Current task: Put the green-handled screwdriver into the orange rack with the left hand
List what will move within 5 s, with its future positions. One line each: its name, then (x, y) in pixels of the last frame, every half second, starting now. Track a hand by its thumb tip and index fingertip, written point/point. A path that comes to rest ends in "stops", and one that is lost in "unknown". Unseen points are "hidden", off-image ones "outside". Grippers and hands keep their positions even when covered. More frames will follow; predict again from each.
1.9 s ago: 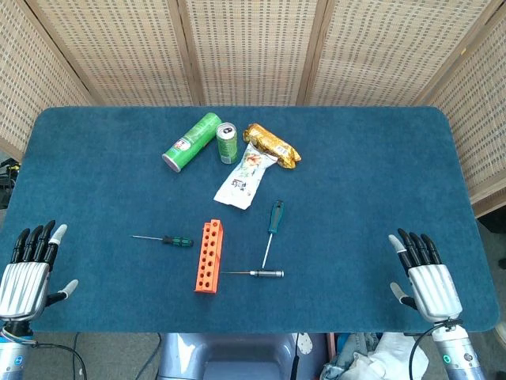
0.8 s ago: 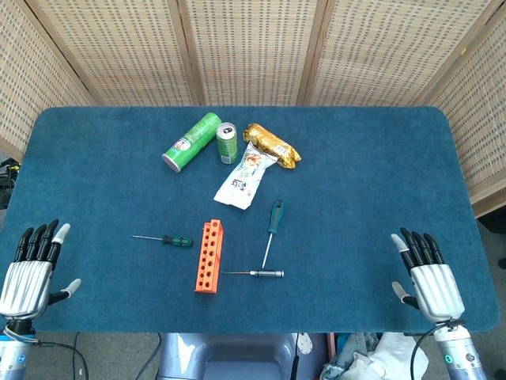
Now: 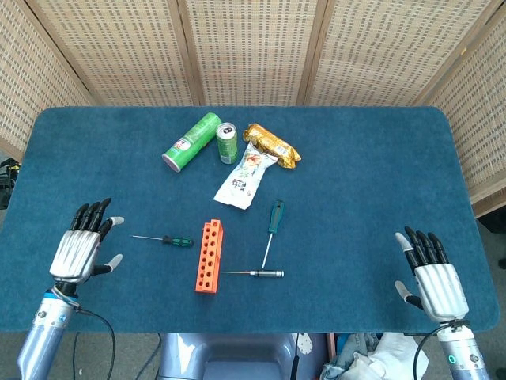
small green and black screwdriver: (168, 240) (168, 240) (168, 240) (168, 240) (168, 240) (169, 238) (174, 227) (185, 222) (205, 230) (217, 239) (214, 241)
left robot hand: (121, 255)/(123, 220) (153, 251)/(158, 224) (169, 249)/(174, 227) (175, 249)/(179, 232) (178, 247)/(180, 235) (180, 243)/(181, 233) (184, 232)/(185, 221) (192, 227)/(191, 215) (207, 236)/(207, 223) (219, 246)/(221, 233) (216, 247)/(216, 234)

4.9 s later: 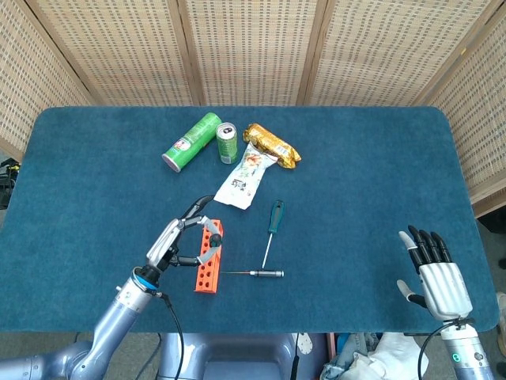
small green and black screwdriver: (215, 241) (210, 241) (207, 242) (206, 248) (206, 252) (206, 252) (203, 250) stops
left robot hand: (217, 247)/(217, 234) (212, 248)/(213, 234) (209, 248)/(210, 235) (206, 253)/(206, 240) (205, 256)/(206, 244) (205, 256)/(206, 244) (204, 252)/(207, 236) (205, 249)/(210, 229) (194, 249)/(198, 214) (168, 262)/(173, 223) (167, 264)/(172, 226)

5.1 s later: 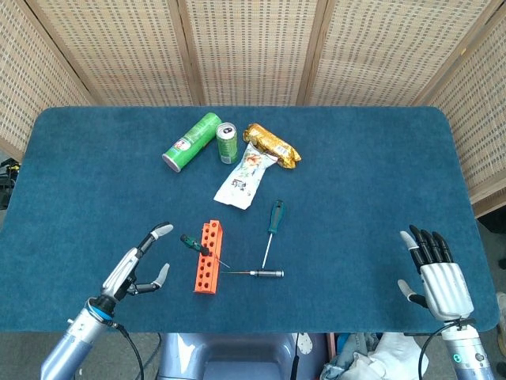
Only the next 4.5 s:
left robot hand: (168, 264)/(172, 226) (168, 262)/(172, 226) (180, 262)/(185, 226) (193, 263)/(200, 226) (202, 264)/(209, 226) (207, 266)/(214, 227) (210, 265)/(217, 227) (201, 258)/(209, 218) (164, 262)/(162, 215) (114, 265)/(113, 222)

